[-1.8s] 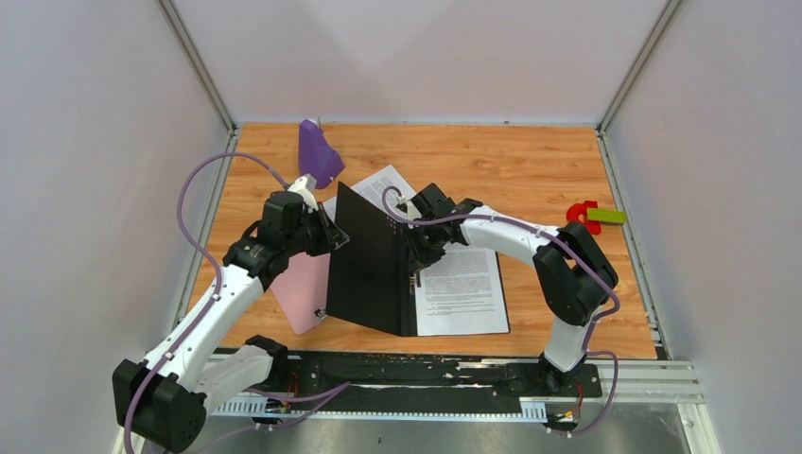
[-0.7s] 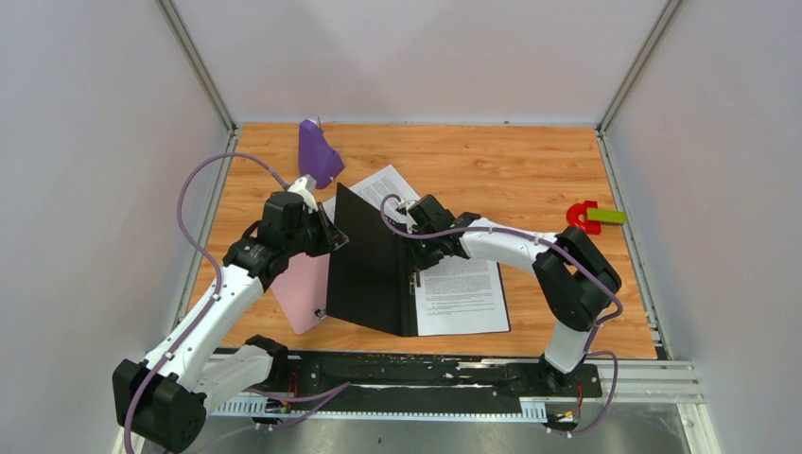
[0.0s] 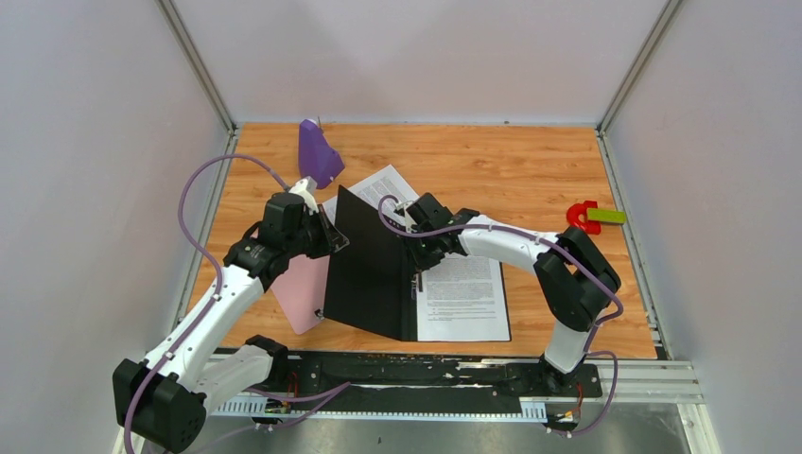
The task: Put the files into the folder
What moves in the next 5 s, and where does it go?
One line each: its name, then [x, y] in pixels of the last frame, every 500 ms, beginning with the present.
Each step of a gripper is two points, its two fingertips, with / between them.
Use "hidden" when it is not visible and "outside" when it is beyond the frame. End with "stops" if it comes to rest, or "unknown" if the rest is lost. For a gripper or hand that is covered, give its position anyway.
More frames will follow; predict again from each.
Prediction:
robot's left gripper: [346, 239]/[346, 239] [345, 241]/[345, 241] [343, 240]/[343, 240] [342, 239]/[342, 239] [341, 240]/[341, 240] [340, 241]/[340, 241] [340, 242]/[340, 242] [340, 242]/[340, 242] [339, 242]/[339, 242] [339, 242]/[339, 242] [326, 230]/[335, 227]
robot's right gripper: [411, 272]/[412, 272] [412, 276]/[414, 275] [411, 274]/[413, 273] [410, 277]/[412, 276] [409, 282]/[411, 281] [409, 285]/[411, 284] stops

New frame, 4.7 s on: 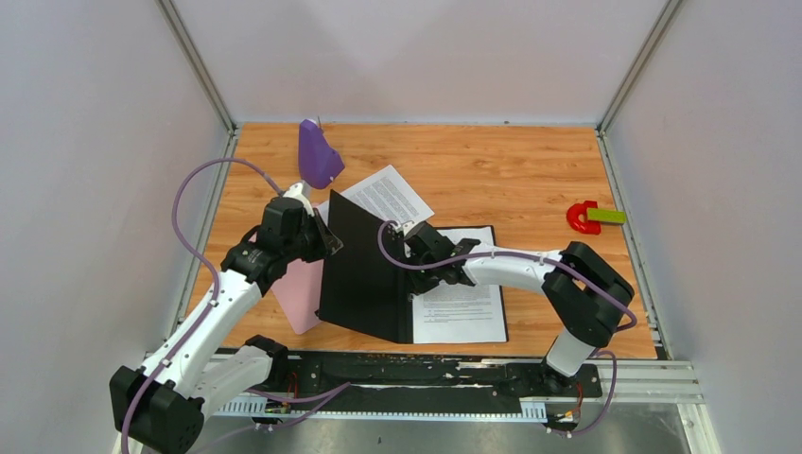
robot's left gripper: [338, 243]/[339, 242] [328, 201]/[337, 199] [366, 247]/[371, 246] [399, 264]/[403, 264] [405, 273]/[408, 273] stops
robot's right gripper: [411, 290]/[412, 289] [411, 289]/[412, 288] [411, 289]/[412, 288] [411, 289]/[412, 288] [411, 289]/[412, 288] [411, 288]/[412, 287] [421, 291]/[422, 290] [421, 284]/[423, 283] [413, 278]/[417, 277] [407, 273]/[411, 272] [403, 276]/[407, 275]

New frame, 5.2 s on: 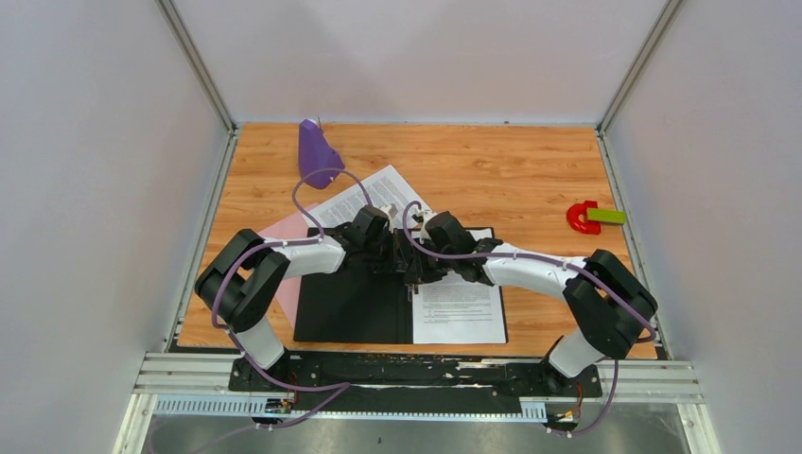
robot's right gripper: [405, 279]/[407, 279] [405, 286]/[408, 285] [408, 288]/[410, 287] [409, 291]/[411, 290] [410, 292]/[411, 292] [409, 292]/[410, 291] [409, 290]/[411, 289] [413, 289]/[414, 288] stops

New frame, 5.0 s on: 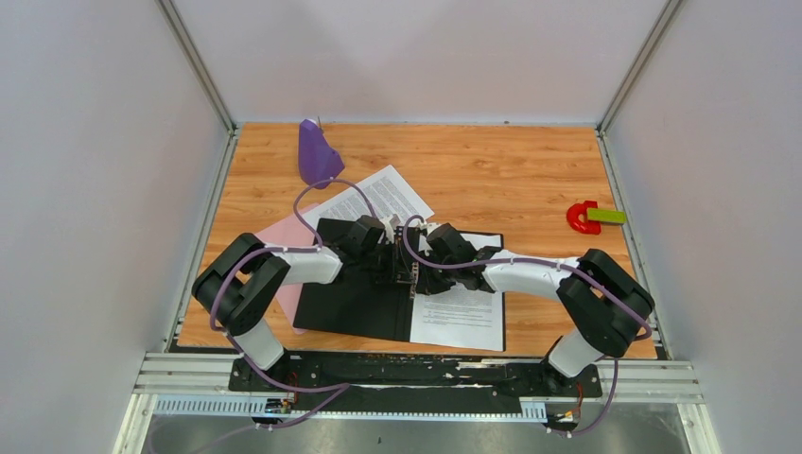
red folder with black interior: [403, 282] [402, 282] [402, 282] [402, 282] [404, 282] [421, 281] [435, 275] [456, 274] [468, 276] [471, 276] [476, 278]
printed document page: [459, 288] [457, 288] [457, 288] [457, 288] [459, 289] [474, 292] [474, 284] [475, 282] [476, 282] [476, 282] hidden
robot's left gripper: [411, 282]/[411, 282] [409, 279]/[411, 279] [384, 240]/[397, 239] [289, 244]/[313, 236] [303, 266]/[324, 256] [324, 256]/[338, 246] [359, 237]/[370, 230] [422, 237]/[435, 234] [454, 232]/[471, 232] [454, 235]/[474, 237] [410, 233]/[437, 241]
robot's right gripper: [418, 290]/[419, 289] [426, 293]/[428, 292] [423, 285]/[426, 284] [412, 279]/[421, 277] [435, 268]/[444, 267] [436, 272]/[444, 270] [433, 262]/[440, 261] [457, 205]/[473, 207] [490, 186]/[514, 190] [490, 210]/[516, 216] [468, 244]/[489, 246]

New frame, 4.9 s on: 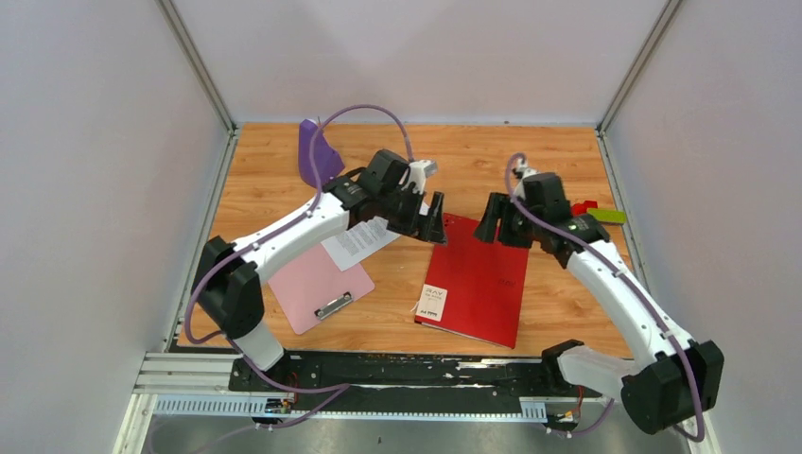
red folder with black interior: [476, 278] [476, 278] [480, 270] [498, 236] [500, 230] [506, 216] stops
pink clipboard: [309, 266] [309, 266] [309, 266] [309, 266] [311, 266] [318, 270] [334, 276] [350, 281] stops
robot's left gripper: [419, 233]/[444, 240] [329, 224]/[364, 235] [304, 228]/[342, 237] [313, 253]/[347, 259] [329, 293]/[357, 297] [347, 301]/[365, 303] [375, 293]/[379, 293] [403, 276]/[404, 275] [395, 240]/[408, 236] [346, 246]/[353, 243] [345, 257]/[351, 254]
robot's right gripper: [475, 235]/[497, 237] [436, 321]/[448, 318] [426, 325]/[436, 323] [456, 279]/[467, 280] [451, 272]/[463, 272] [456, 252]/[469, 253] [452, 249]/[466, 250] [451, 247]/[465, 248] [442, 229]/[459, 229] [411, 187]/[432, 185] [405, 191]/[424, 188]

